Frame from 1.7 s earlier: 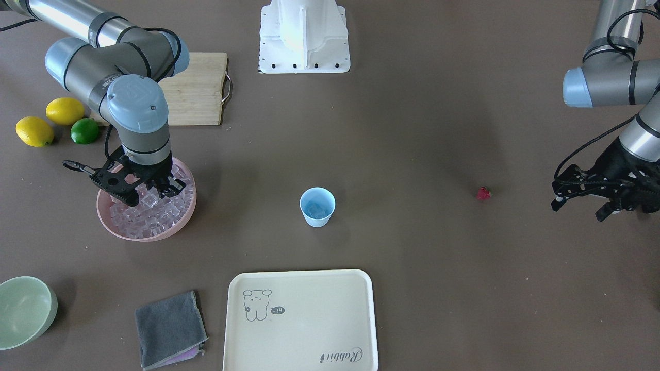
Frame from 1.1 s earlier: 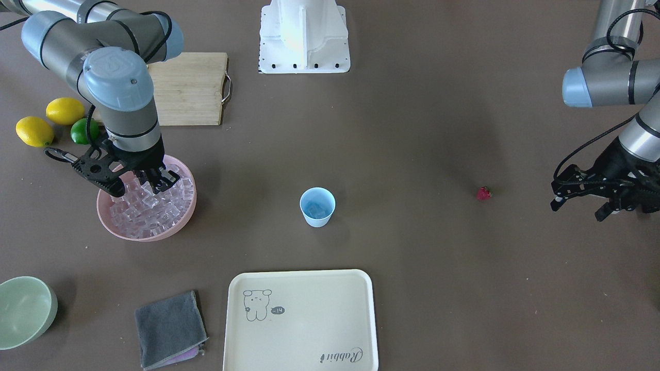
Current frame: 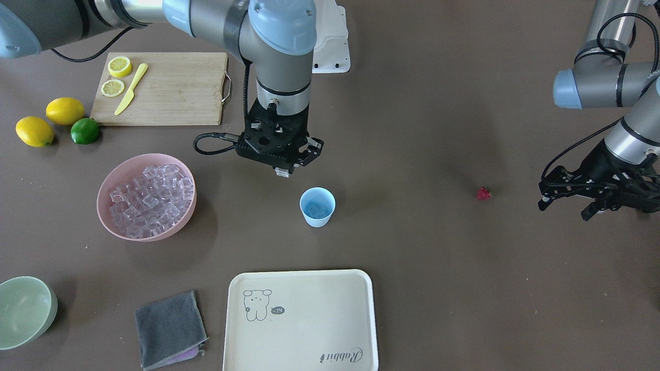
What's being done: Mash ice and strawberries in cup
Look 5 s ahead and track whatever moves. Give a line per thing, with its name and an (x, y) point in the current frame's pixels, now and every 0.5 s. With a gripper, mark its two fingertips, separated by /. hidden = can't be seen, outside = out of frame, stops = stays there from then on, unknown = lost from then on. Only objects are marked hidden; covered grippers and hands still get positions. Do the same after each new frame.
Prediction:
clear ice cube: (283, 172) (297, 186) (312, 200) (314, 199) (317, 199) (317, 201) (317, 206) stops
robot's left gripper: (582, 217)/(541, 208) (581, 216)/(541, 206) (579, 215)/(539, 206) (578, 215)/(538, 206) (577, 215)/(537, 206) (578, 213)/(538, 204) (576, 213)/(537, 205) (550, 209)/(512, 201) (523, 202)/(487, 193) (516, 197)/(482, 188) (520, 197)/(485, 188)
robot's right gripper: (291, 172)/(278, 168) (319, 193)/(306, 191) (320, 199)/(307, 198) (322, 201)/(310, 200) (323, 199)/(312, 197) (327, 198)/(310, 197) (330, 204)/(294, 201) (223, 213)/(179, 211) (58, 173)/(1, 172) outside outside

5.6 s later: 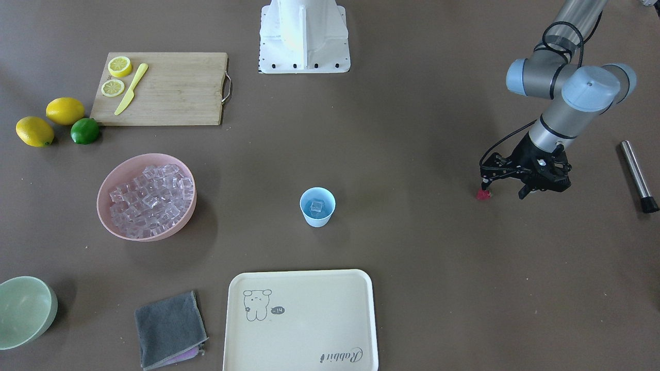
red strawberry: (484, 193) (484, 193) (484, 193) (482, 193) (480, 192) (477, 192) (419, 181) (374, 185) (338, 199) (322, 202) (318, 200)
robot's left gripper: (516, 196)/(482, 188) (502, 196)/(472, 188) (496, 196)/(468, 189) (492, 197)/(469, 191) (485, 197)/(473, 194) (480, 196)/(468, 193) (436, 188)/(422, 185) (358, 179)/(344, 174) (329, 200)/(315, 196) (326, 208)/(312, 205) (321, 203)/(307, 200)

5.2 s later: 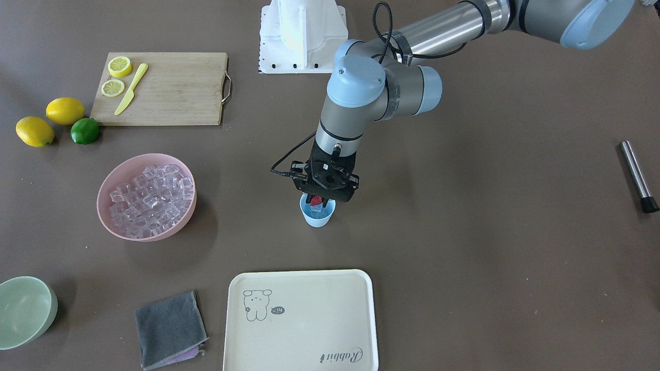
red strawberry: (317, 199) (320, 208) (322, 213) stops
robot's left gripper: (323, 204)/(309, 201) (326, 205)/(312, 201) (338, 203)/(300, 194) (394, 199)/(354, 191) (524, 210)/(483, 211) outside/(626, 216) outside outside/(651, 147) outside/(648, 147) outside/(634, 150) (659, 149)/(626, 152)

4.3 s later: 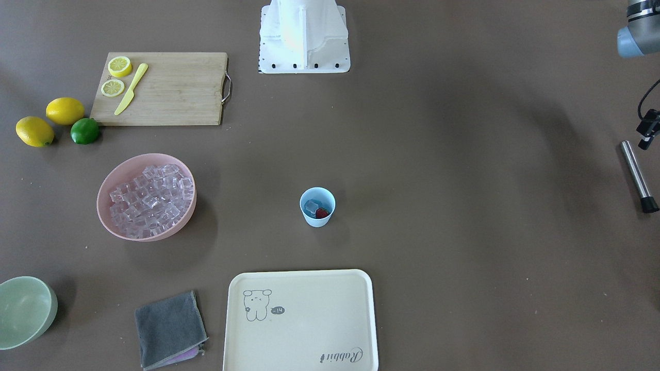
steel muddler with black tip: (639, 177) (639, 177) (639, 177) (639, 177) (639, 177) (640, 177) (638, 178) (623, 182) (604, 187) (572, 198) (527, 197)
robot's left gripper: outside/(638, 149) outside/(629, 150) (654, 150)/(622, 152) (642, 154)/(615, 156) (638, 154)/(618, 155) (637, 153)/(620, 155) (632, 155)/(623, 155) (620, 153)/(610, 153) (603, 159)/(593, 158) (570, 160)/(558, 161) (533, 161)/(520, 162)

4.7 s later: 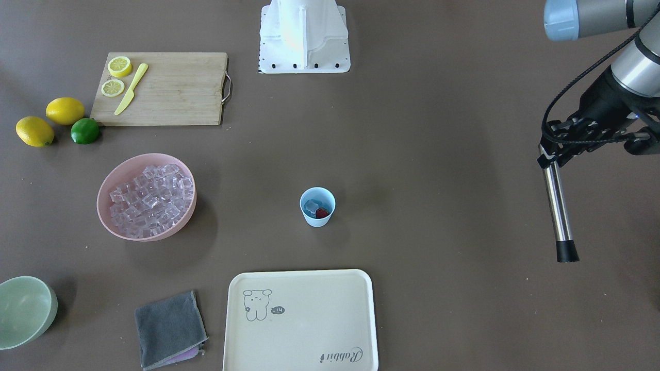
steel muddler with black tip: (557, 203) (501, 192) (445, 181) (408, 171) (390, 161) (382, 152) (375, 142) (369, 132) (358, 135) (348, 137) (341, 138)
robot's left gripper: (555, 164)/(543, 164) (506, 150)/(494, 152) (430, 140)/(419, 143) (402, 134)/(392, 139) (382, 126)/(374, 131) (377, 127)/(369, 133) (377, 114)/(368, 121) (364, 98)/(356, 105) (348, 103)/(340, 109) (352, 108)/(344, 115) (347, 101)/(338, 109)

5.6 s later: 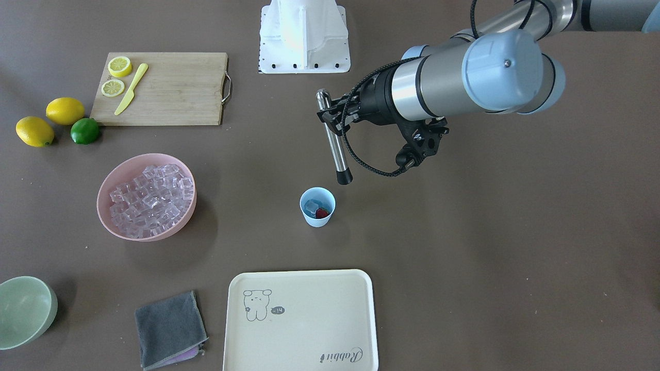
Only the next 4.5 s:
steel muddler with black tip: (334, 139) (324, 151) (315, 161) (307, 166) (306, 169) (305, 171) (305, 173) (325, 181) (392, 204) (458, 227)
robot's left gripper: (331, 107)/(321, 115) (315, 120)/(305, 129) (311, 130)/(301, 138) (303, 138)/(293, 145) (291, 136)/(280, 144) (296, 140)/(286, 148) (302, 144)/(292, 152) (295, 140)/(286, 148) (325, 139)/(316, 148) (435, 186)/(428, 193)

